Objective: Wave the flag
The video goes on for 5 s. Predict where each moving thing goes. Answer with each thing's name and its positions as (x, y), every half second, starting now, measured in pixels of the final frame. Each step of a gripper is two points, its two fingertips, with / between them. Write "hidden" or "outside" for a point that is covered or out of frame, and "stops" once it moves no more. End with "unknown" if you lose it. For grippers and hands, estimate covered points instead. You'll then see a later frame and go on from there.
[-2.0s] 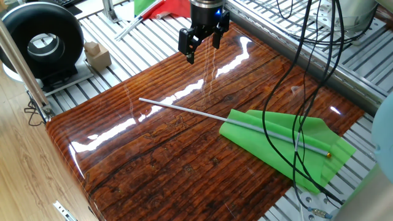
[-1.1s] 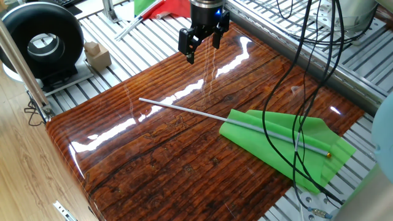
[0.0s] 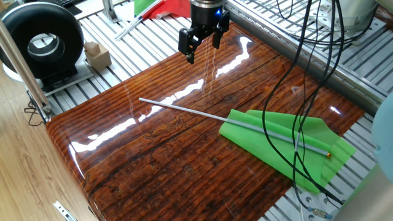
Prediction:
gripper: (192, 62)/(215, 49) (203, 59)/(203, 58) (193, 51)/(193, 51) (186, 53)/(186, 53) (187, 67)/(187, 66) (186, 80)/(186, 80) (184, 83)/(184, 82) (180, 85)/(180, 85) (182, 87)/(182, 87) (187, 94)/(189, 91) (185, 98)/(189, 93)

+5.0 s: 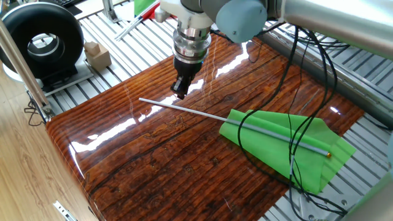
gripper: (182, 98)/(186, 93) (174, 98)/(178, 92) (171, 99)/(175, 93) (170, 101)/(174, 95) (169, 103)/(173, 98) (168, 105)/(172, 100) (167, 107)/(171, 102) (166, 108)/(170, 103) (166, 107)/(168, 105) (168, 106)/(168, 106) (169, 105)/(169, 104)

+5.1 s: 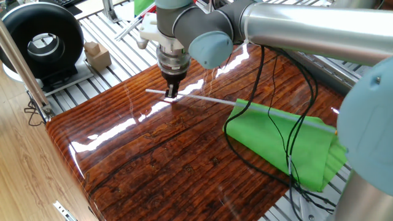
green flag on white pole: (281, 136) (281, 136) (283, 133) (290, 122) (290, 122) (290, 122) (302, 107) (332, 72) (337, 74) (337, 90) (336, 103)
gripper: (175, 95)/(175, 95) (181, 89)/(181, 89) (192, 81)/(192, 81) (203, 74)/(203, 73) (212, 73)/(212, 73) (215, 75)/(215, 75) (222, 56)/(222, 55) (223, 35)/(223, 35) (227, 54)/(227, 53) (222, 74)/(223, 73) (227, 54)/(227, 54)

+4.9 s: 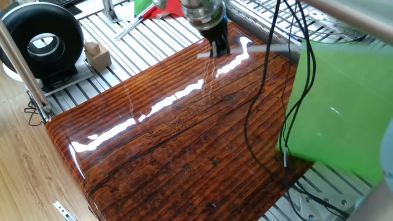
green flag on white pole: (336, 103) (339, 102) (341, 101) (344, 99) (337, 104) (329, 109) (319, 112) (313, 115) (309, 120) (307, 126) (305, 129)
gripper: (227, 58)/(227, 58) (227, 34)/(227, 33) (226, 56)/(226, 56) (221, 68)/(221, 68) (215, 66)/(215, 66) (209, 62)/(209, 62) (201, 65)/(201, 65) (197, 68)/(197, 68) (191, 75)/(191, 75) (188, 79)/(188, 78) (187, 81)/(188, 80)

